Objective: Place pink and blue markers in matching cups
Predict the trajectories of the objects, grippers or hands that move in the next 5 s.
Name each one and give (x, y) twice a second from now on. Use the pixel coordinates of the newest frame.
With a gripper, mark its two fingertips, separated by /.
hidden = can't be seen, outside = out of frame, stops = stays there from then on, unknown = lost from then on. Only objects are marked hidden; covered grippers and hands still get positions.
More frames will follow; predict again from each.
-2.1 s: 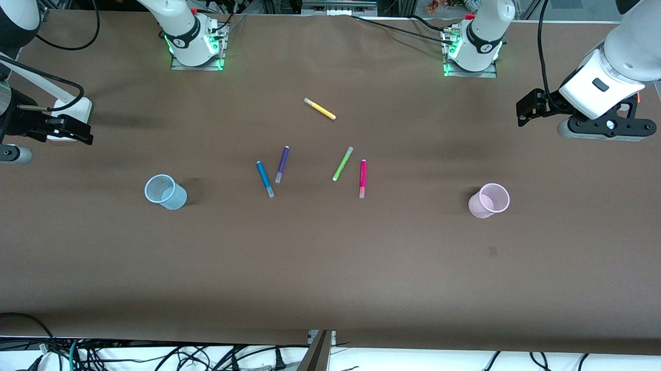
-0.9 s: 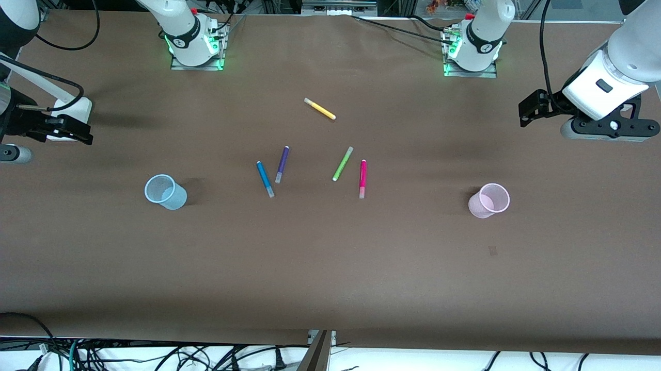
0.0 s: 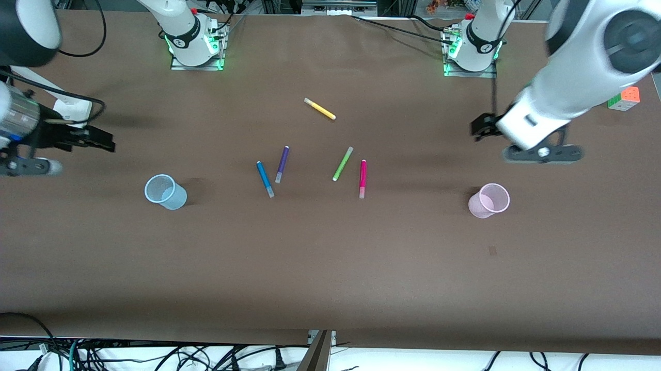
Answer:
pink marker: (362, 178) (362, 178) (362, 178) hidden hidden hidden hidden hidden hidden (480, 173) (493, 174)
blue marker: (264, 178) (264, 178) (264, 178) (264, 178) (264, 178) hidden hidden hidden hidden hidden (163, 192)
robot's left gripper: (477, 137)/(517, 138) (410, 166)/(444, 168) (377, 185)/(407, 186) (363, 181)/(390, 183) (360, 181)/(386, 184) (356, 183)/(380, 184) (359, 184)/(370, 185) (372, 192)/(377, 193) (428, 189)/(434, 190) (473, 184)/(478, 185) (489, 183)/(492, 181)
robot's right gripper: (74, 148)/(113, 149) (154, 173)/(189, 167) (211, 195)/(242, 185) (240, 206)/(266, 196) (244, 203)/(269, 192) (248, 200)/(273, 190) (255, 198)/(271, 191) (262, 201)/(266, 199) (232, 220)/(237, 216) (201, 212)/(204, 207) (171, 198)/(172, 193)

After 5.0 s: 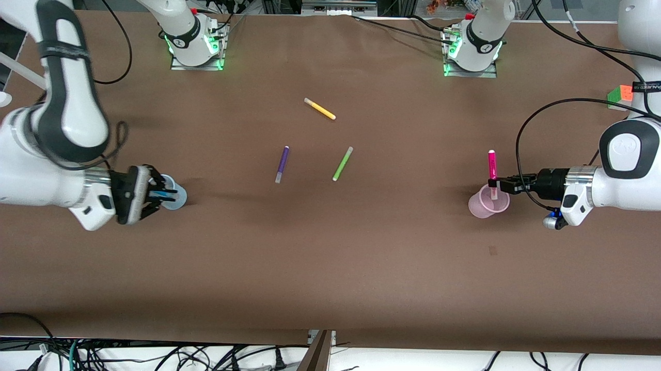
pink marker: (493, 174) (494, 177) (495, 180) (495, 181) (494, 184) (491, 191) (487, 198) stops
robot's left gripper: (489, 183)/(492, 181) (493, 186)/(494, 182) (502, 188)/(502, 184) (492, 189)/(492, 185) (490, 189)/(490, 185) (497, 202)/(497, 188) (508, 202)/(508, 186) (530, 181)/(537, 163) (540, 146)/(564, 128) (509, 142)/(548, 134) (505, 142)/(545, 137)
robot's right gripper: (173, 199)/(174, 193) (160, 189)/(160, 184) (164, 184)/(164, 178) (169, 181)/(169, 176) (173, 186)/(172, 179) (157, 204)/(159, 175) (139, 206)/(154, 181) (121, 202)/(150, 192) (84, 176)/(122, 173) (52, 141)/(93, 140) (43, 130)/(83, 131)

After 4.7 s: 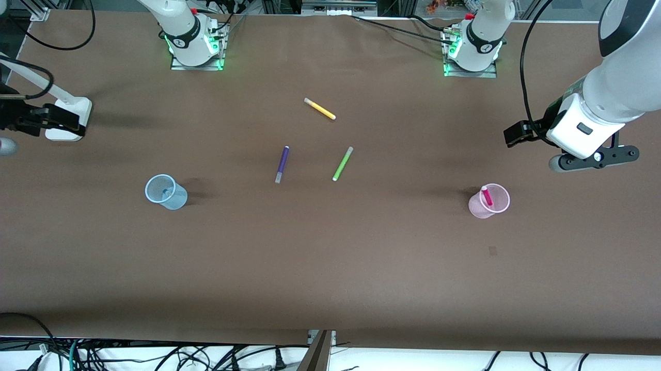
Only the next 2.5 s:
robot's left gripper: (509, 142)/(550, 137) (501, 140)/(541, 135) (504, 137)/(544, 131) (503, 137)/(543, 131) (517, 132)/(559, 128) (521, 128)/(564, 132)
robot's right gripper: (41, 132)/(82, 132) (46, 131)/(86, 131) (36, 120)/(78, 120) (41, 123)/(83, 123) stops

